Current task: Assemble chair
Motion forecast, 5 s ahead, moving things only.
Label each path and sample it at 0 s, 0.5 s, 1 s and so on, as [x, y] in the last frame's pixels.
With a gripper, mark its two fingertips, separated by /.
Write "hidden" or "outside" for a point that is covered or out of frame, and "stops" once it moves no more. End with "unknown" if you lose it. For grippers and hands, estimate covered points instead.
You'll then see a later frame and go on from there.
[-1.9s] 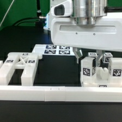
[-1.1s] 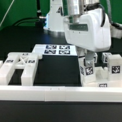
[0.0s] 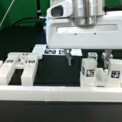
white chair leg: [89, 72] [89, 72] [89, 72] [89, 72] [89, 73] [90, 73] [91, 74] [92, 74] stops
white chair seat: [101, 81] [101, 81] [101, 81] [102, 81] [102, 81] [102, 81] [103, 82] stops
gripper: [76, 65]/[101, 66] [76, 68]/[101, 66] [83, 67]/[95, 66] [84, 67]/[96, 68] [83, 67]/[93, 69] [84, 67]/[89, 70] [87, 66]/[90, 71] [85, 63]/[92, 72] [77, 62]/[95, 69] [71, 60]/[98, 62] [73, 60]/[100, 60]

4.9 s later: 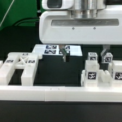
white chair leg: [92, 74] [92, 74] [92, 74] [92, 74] [91, 74] [91, 74] [91, 73] [85, 65] [80, 62] [75, 62] [71, 61]
white chair seat: [103, 83] [103, 83] [103, 83] [103, 83] [103, 82] [102, 82] [101, 82] [94, 75] [89, 69] [86, 63] [82, 57]
gripper: [71, 61]/[98, 62] [73, 54]/[100, 53] [74, 59]/[100, 58] [72, 72]/[96, 71] [71, 79]/[94, 79] [72, 84]/[94, 84] [80, 84]/[83, 84] [73, 77]/[74, 77] [69, 63]/[70, 63] [66, 55]/[67, 55] [64, 55]/[65, 55]

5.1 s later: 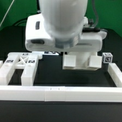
white chair leg: [70, 61] [66, 66] [61, 71] [60, 72] stops
white chair seat: [82, 55] [79, 58] [77, 60] stops
gripper: [63, 54]/[65, 54] [58, 60]/[60, 61] [56, 62]/[60, 62] [45, 61]/[65, 62] [39, 59]/[60, 60] [35, 63]/[57, 63] [20, 57]/[45, 57] [11, 61]/[36, 61] [15, 67]/[38, 67] [14, 72]/[37, 72] [17, 79]/[40, 79]

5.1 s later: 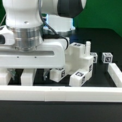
white chair backrest: [20, 67] [21, 67] [18, 62] [16, 35] [17, 31] [31, 28] [60, 26] [66, 28] [73, 30] [78, 32] [80, 34]
gripper: [18, 80]/[41, 80] [22, 80]/[36, 80] [20, 75]/[30, 75] [18, 47]/[28, 46] [17, 41]/[29, 40] [25, 33]/[34, 33] [46, 32]/[53, 33] [63, 36]/[72, 38] [65, 40]/[75, 42] [73, 41]/[83, 43] [77, 43]/[87, 44]

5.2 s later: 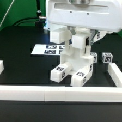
white chair leg: [61, 72] [61, 72] [61, 72] [60, 72] [60, 72] [59, 72] [57, 73] [55, 74] [53, 73] stops
white chair seat: [77, 61] [77, 61] [77, 61] [76, 61] [76, 60] [75, 60] [73, 61] [72, 62] [70, 61] stops
white chair backrest: [81, 34] [81, 35] [81, 35] [80, 38] [79, 41] [78, 44] [77, 47] [75, 51] [74, 50] stops
gripper: [77, 43]/[87, 44] [77, 43]/[87, 45] [77, 44]/[87, 46] [75, 45]/[85, 47] [77, 46]/[86, 47] [76, 53]/[85, 55] [74, 59]/[84, 61] [72, 60]/[82, 62] [61, 60]/[83, 64] [57, 56]/[81, 59] [57, 39]/[82, 41]

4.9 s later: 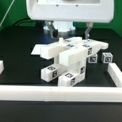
white chair leg: [52, 72] [52, 72] [52, 72] [52, 72] [52, 72] [52, 72] [56, 73] [61, 74] [66, 75] stops
white chair seat: [70, 62] [70, 62] [70, 62] [70, 62] [70, 62] [70, 62] [74, 64] [80, 67] [85, 70] stops
white chair backrest: [74, 50] [74, 50] [74, 50] [74, 50] [74, 50] [74, 50] [78, 51] [86, 54] [92, 56] stops
gripper: [57, 37]/[82, 39] [57, 40]/[82, 41] [54, 33]/[78, 29] [50, 33]/[68, 29] [47, 35]/[64, 31] [43, 43]/[59, 38] [55, 48]/[71, 43] [64, 53]/[82, 48] [62, 51]/[81, 47] [62, 42]/[80, 38] [64, 42]/[82, 38]

